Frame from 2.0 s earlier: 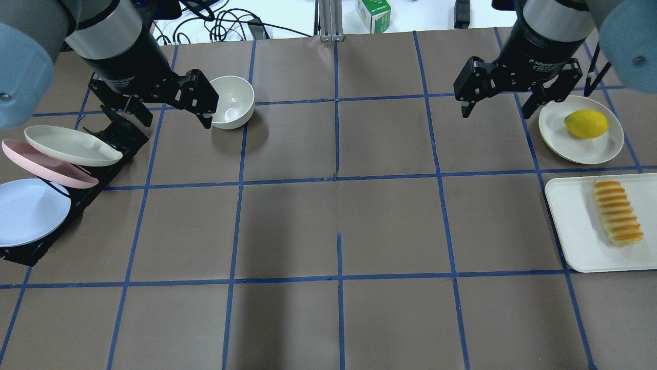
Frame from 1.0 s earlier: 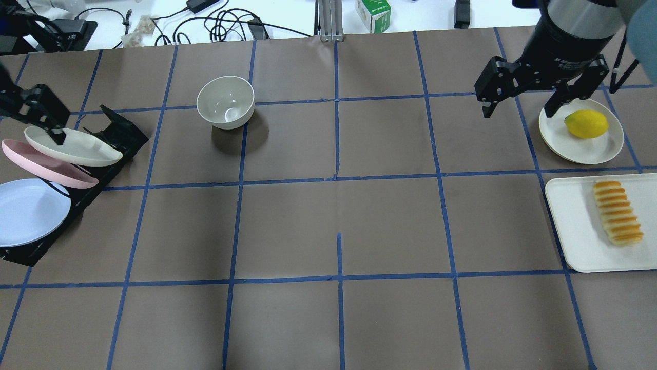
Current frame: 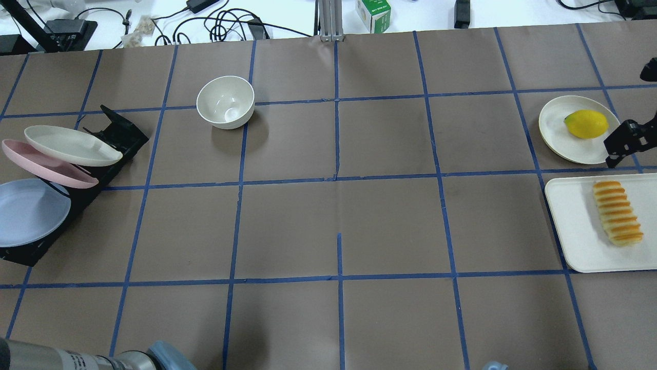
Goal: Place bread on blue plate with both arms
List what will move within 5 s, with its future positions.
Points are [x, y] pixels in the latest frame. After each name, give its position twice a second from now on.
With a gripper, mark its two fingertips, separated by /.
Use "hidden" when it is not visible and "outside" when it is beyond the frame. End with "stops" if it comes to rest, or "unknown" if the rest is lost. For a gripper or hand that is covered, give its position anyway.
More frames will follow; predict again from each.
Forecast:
blue plate: [27, 212] [27, 212] [27, 212] [27, 212] [27, 217] [20, 220] [12, 223] [23, 221] [119, 200] [215, 178] [299, 161]
ridged golden bread: [618, 213] [618, 213] [618, 213] [618, 213] [620, 215] [609, 200] [597, 185] [580, 170] [542, 164] [504, 157] [469, 153]
robot's left gripper: outside outside outside outside outside outside outside outside [38, 186]/[38, 186] [181, 161]/[181, 161] [265, 160]/[265, 160]
robot's right gripper: [611, 165]/outside [618, 194]/outside [608, 199]/[651, 199] [599, 206]/[639, 206] [600, 211]/[630, 211] [613, 212]/[621, 212] [611, 195]/[620, 195] [569, 162]/[575, 163] [519, 146]/[525, 146] [499, 145]/[505, 146] [464, 150]/[470, 151]

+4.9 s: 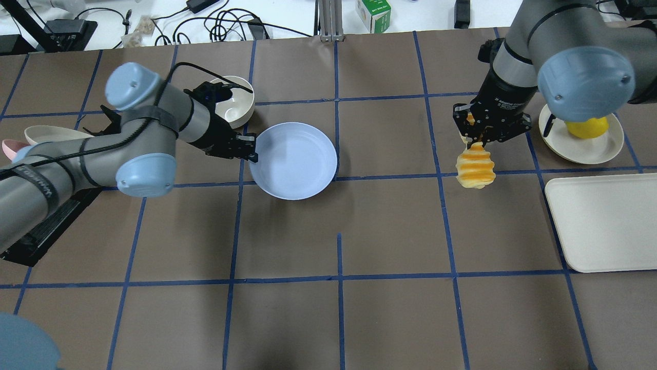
blue plate: [294, 160] [325, 166] [337, 169] stops
ridged golden bread: [473, 152] [448, 154] [406, 159] [367, 165] [339, 173] [335, 175] stops
robot's left gripper: [253, 159]/[253, 159] [296, 167]/[296, 167] [290, 165]/[305, 162] [239, 149]/[275, 145] [189, 129]/[233, 127] [161, 121]/[212, 122] [153, 134]/[206, 136] stops
robot's right gripper: [470, 149]/[476, 150] [449, 151]/[455, 152] [401, 156]/[406, 157] [359, 164]/[364, 164] [333, 170]/[338, 170] [331, 171]/[337, 172] [317, 172]/[340, 173] [316, 160]/[348, 162] [347, 142]/[386, 146] [413, 122]/[461, 127] [441, 117]/[493, 123]

